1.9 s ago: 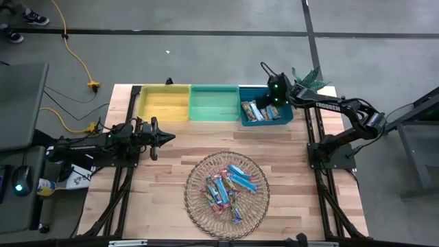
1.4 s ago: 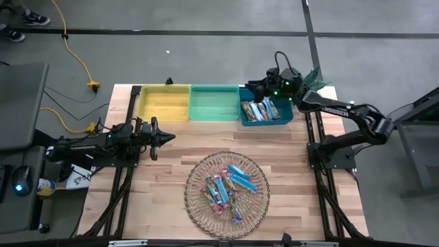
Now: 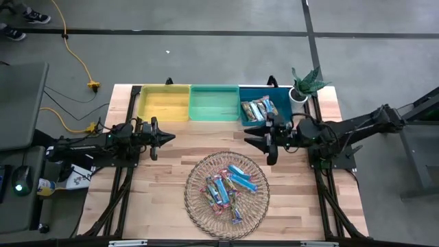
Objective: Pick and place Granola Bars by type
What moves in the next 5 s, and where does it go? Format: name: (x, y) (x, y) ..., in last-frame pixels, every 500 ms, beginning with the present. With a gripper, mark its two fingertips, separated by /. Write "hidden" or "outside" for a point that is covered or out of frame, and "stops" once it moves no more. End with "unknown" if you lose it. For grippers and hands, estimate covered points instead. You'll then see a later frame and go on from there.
robot's right gripper: (243, 140)/(243, 133) (227, 140)/(230, 131) (219, 154)/(223, 147) (230, 169)/(234, 163) (233, 179)/(236, 173) (231, 173)/(234, 166) (229, 171)/(232, 164) (230, 172)/(233, 165) (234, 172)/(237, 166) (235, 170)/(238, 166) (235, 167)/(237, 164)

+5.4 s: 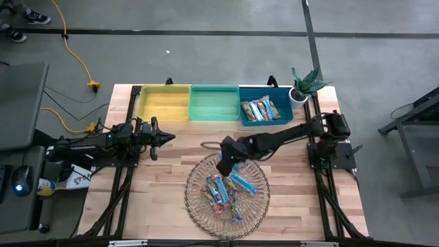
blue granola bar: (229, 162) (219, 146) (210, 131) (200, 115) (215, 93) (221, 89) (224, 96) (229, 101) (230, 102) (229, 104) (227, 105)
robot's right gripper: (222, 160)/(224, 158) (197, 154)/(197, 153) (200, 137)/(198, 135) (195, 112)/(195, 110) (208, 84)/(211, 83) (219, 77)/(222, 76) (218, 92)/(221, 92) (226, 96)/(230, 96) (226, 97)/(229, 97) (224, 98)/(229, 98) (215, 98)/(221, 96)

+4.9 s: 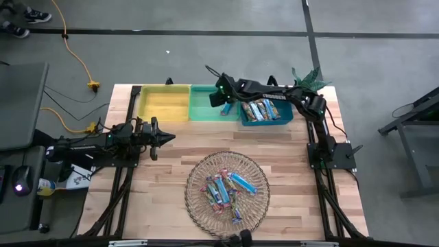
pink granola bar: (228, 181) (228, 181) (228, 181) (228, 181) (228, 181) (228, 181) (228, 181) (228, 181) (227, 181) (218, 169) (206, 145)
robot's right gripper: (219, 99)/(225, 98) (202, 111)/(205, 108) (208, 147)/(211, 142) (220, 154)/(225, 148) (226, 178)/(231, 172) (224, 182)/(230, 177) (224, 183)/(229, 177) (224, 185)/(229, 180) (225, 183)/(227, 181) (219, 173)/(221, 172) (200, 150)/(201, 149)

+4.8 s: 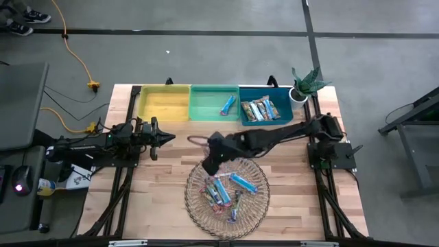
pink granola bar: (209, 157) (202, 126) (195, 95) (201, 69) (205, 78) (209, 94) (216, 100) (219, 102) hidden (219, 102) (219, 102)
robot's right gripper: (208, 159)/(209, 158) (192, 137)/(193, 136) (192, 94)/(193, 93) (200, 60)/(202, 59) (200, 74)/(201, 74) (213, 95)/(214, 95) (217, 99)/(221, 97) (208, 96)/(212, 94) (204, 125)/(206, 121) (216, 160)/(218, 155) (219, 184)/(221, 175)

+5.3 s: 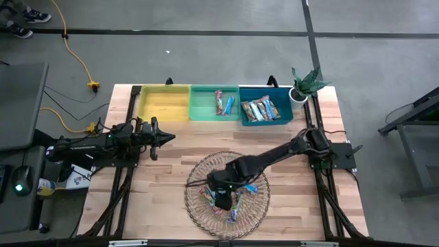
robot's right gripper: (220, 199)/(224, 187) (214, 192)/(223, 184) (213, 188)/(223, 182) (215, 191)/(225, 184) (216, 190)/(225, 183) (216, 192)/(225, 184) (217, 191)/(226, 184) (217, 189)/(226, 182) (216, 186)/(225, 179) stops

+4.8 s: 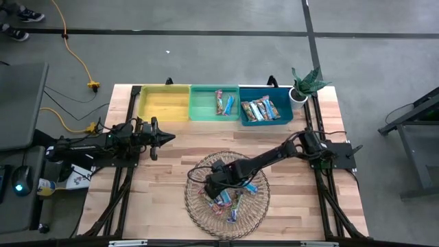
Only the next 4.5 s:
light blue granola bar with pink ends: (222, 191) (223, 191) (224, 191) (222, 191) (220, 191) (218, 191) (200, 181) (180, 153) (183, 101) (207, 80)
robot's right gripper: (214, 187)/(224, 180) (217, 185)/(224, 180) (217, 183)/(222, 180) (215, 184)/(219, 181) (214, 184)/(218, 181) (210, 185)/(214, 182) (191, 177)/(195, 173) (171, 154)/(174, 149) (177, 95)/(181, 92) (202, 70)/(207, 68)

